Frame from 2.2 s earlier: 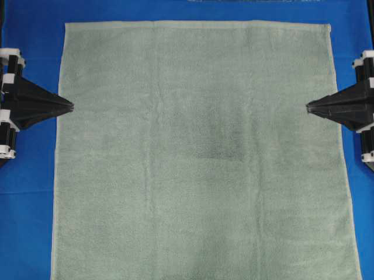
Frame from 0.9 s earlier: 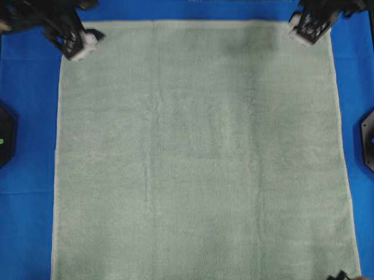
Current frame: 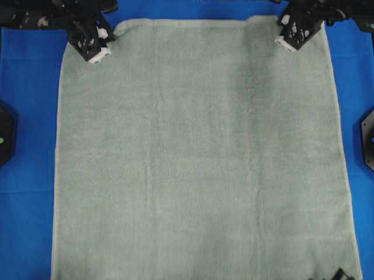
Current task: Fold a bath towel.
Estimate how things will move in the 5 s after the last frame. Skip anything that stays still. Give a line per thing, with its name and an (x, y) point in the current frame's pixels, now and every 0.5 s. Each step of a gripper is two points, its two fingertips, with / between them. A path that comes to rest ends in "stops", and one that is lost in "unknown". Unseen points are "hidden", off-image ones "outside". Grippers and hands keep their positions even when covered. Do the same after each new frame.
pale green bath towel: (202, 158) (201, 147) (200, 153) (200, 185) (199, 200) (198, 208) (198, 208) (198, 209) (198, 209) (198, 203) (197, 176)
robot's left gripper: (106, 27)/(110, 34) outside (97, 29)/(100, 37) (93, 160)/(93, 168) (82, 260)/(79, 269) (80, 274)/outside (90, 263)/outside (98, 220)/(87, 265) (94, 137)/(97, 174) (89, 139)/(93, 168) (83, 149)/(84, 160)
robot's right gripper: (282, 27)/(287, 18) outside (302, 35)/(309, 24) (311, 159)/(314, 147) (308, 259)/(309, 245) (299, 276)/(302, 263) outside/(301, 247) (322, 218)/(338, 183) (321, 154)/(338, 124) (316, 148)/(333, 122) (315, 140)/(323, 129)

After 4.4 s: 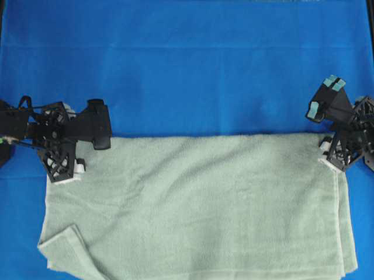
pale green bath towel: (198, 209) (197, 182) (196, 154) (195, 131) (208, 136) (247, 154) (241, 160) (208, 157) (200, 157) (196, 156) (196, 156)
robot's left gripper: (89, 137)/(94, 169) (87, 147)/(89, 163) (74, 137)/(76, 147) (49, 142)/(50, 153) (77, 253)/(74, 267) outside outside (91, 195)/(94, 203) (71, 171)/(83, 197) (73, 165)/(84, 198) (82, 149)/(89, 184)
robot's right gripper: (317, 148)/(335, 121) (314, 143)/(321, 132) (325, 115)/(333, 102) (344, 79)/(351, 63) (325, 9)/outside outside (341, 13)/outside (241, 17)/(251, 6) (224, 17)/(233, 4) (258, 26)/outside (284, 51)/(311, 26)

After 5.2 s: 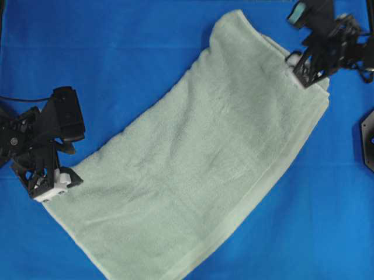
pale green bath towel: (196, 156) (196, 156) (202, 153) (205, 152) (190, 161) (171, 174) stops
robot's left gripper: (83, 148)/(90, 184) (85, 147)/(93, 182) (85, 147)/(93, 182) (85, 147)/(93, 182) (87, 147)/(95, 182) (93, 147)/(97, 184) (93, 147)/(96, 185) (95, 151)/(93, 190) (106, 189)/(84, 229) (131, 238)/(103, 271) (137, 242)/(112, 267)
robot's right gripper: (280, 61)/(306, 36) (276, 70)/(298, 47) (289, 69)/(300, 58) (314, 55)/(328, 46) (258, 124)/(268, 111) (197, 172)/(206, 157) (192, 172)/(200, 158) (190, 179)/(209, 146) (249, 129)/(271, 97) (267, 114)/(291, 85) (270, 115)/(294, 86)

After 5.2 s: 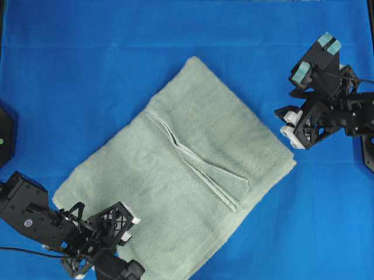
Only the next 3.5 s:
pale green bath towel: (174, 174) (174, 174) (204, 141) (213, 133) stops
robot's left gripper: (133, 246)/(121, 258) (123, 241)/(117, 247) (214, 118)/(208, 123) (261, 103)/(255, 107) (281, 101)/(255, 129) (281, 101)/(267, 142) (192, 88)/(187, 140) (80, 86)/(76, 134)
robot's right gripper: (270, 115)/(294, 86) (277, 113)/(300, 85) (307, 108)/(330, 78) (312, 110)/(334, 80) (312, 108)/(335, 78) (314, 103)/(335, 72) (309, 100)/(329, 66) (305, 101)/(321, 63)

